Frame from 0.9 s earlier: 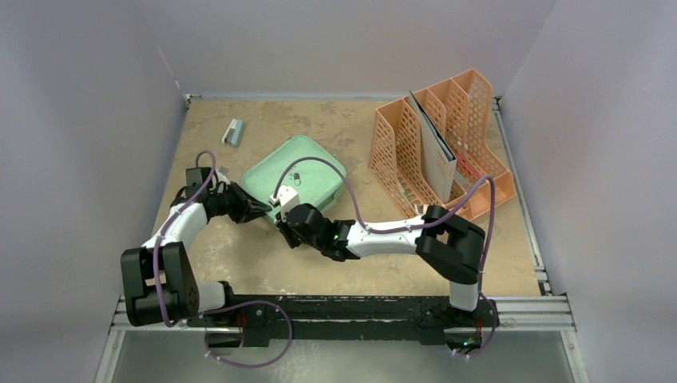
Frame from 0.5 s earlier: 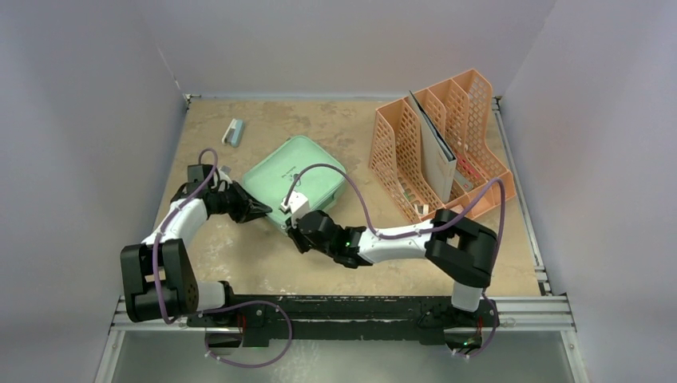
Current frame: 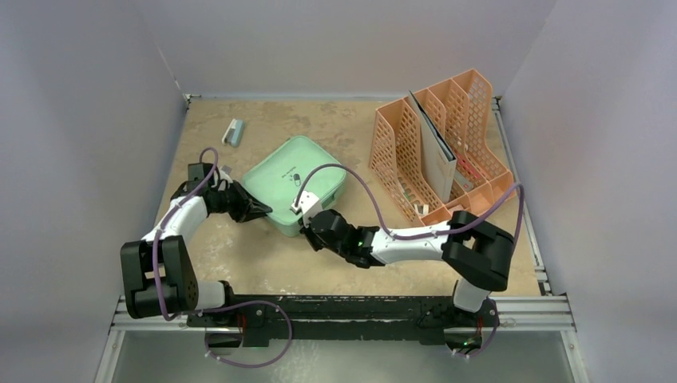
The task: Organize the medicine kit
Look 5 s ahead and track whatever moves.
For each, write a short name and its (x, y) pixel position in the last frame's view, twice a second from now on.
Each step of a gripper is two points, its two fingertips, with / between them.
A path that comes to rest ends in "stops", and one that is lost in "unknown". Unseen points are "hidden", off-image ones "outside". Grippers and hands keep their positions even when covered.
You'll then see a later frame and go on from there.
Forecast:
mint green medicine case: (294, 184) (293, 184) (291, 184) (288, 177) (285, 181) (280, 188) (278, 189) (278, 190) (279, 191) stops
robot's left gripper: (268, 211)/(269, 210) (267, 210)/(268, 209) (266, 210)/(267, 208) (252, 190)/(254, 187) (240, 188)/(249, 176) (255, 215)/(262, 203) (265, 220)/(271, 208) (269, 216)/(270, 214) (267, 218)/(269, 216) stops
robot's right gripper: (306, 228)/(306, 228) (323, 212)/(323, 212) (342, 194)/(342, 194) (337, 193)/(337, 193) (321, 210)/(321, 210) (301, 228)/(301, 228) (294, 231)/(294, 231) (298, 233)/(298, 233) (317, 232)/(317, 232) (330, 213)/(330, 213) (342, 186)/(342, 186)

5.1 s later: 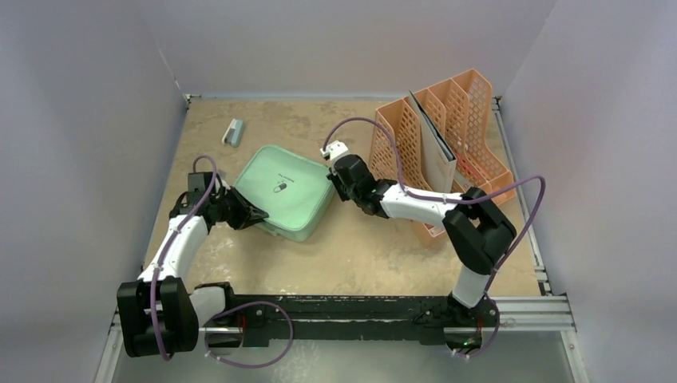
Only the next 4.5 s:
mint green medicine case: (284, 193) (279, 190) (282, 183) (275, 188) (275, 188) (275, 187) (294, 186) (303, 186) stops
robot's left gripper: (264, 217)/(265, 215) (261, 215)/(262, 213) (237, 192)/(247, 182) (266, 196)/(272, 189) (275, 211)/(280, 205) (275, 210)/(280, 204) (272, 203)/(280, 195) (261, 184)/(279, 174) (257, 165)/(275, 164) (258, 181)/(276, 184)
robot's right gripper: (342, 183)/(342, 183) (339, 178)/(339, 178) (334, 194)/(334, 194) (318, 212)/(318, 212) (325, 204)/(325, 204) (327, 193)/(327, 193) (345, 189)/(345, 189) (344, 191)/(364, 178) (354, 185)/(382, 171) (366, 187)/(395, 178)

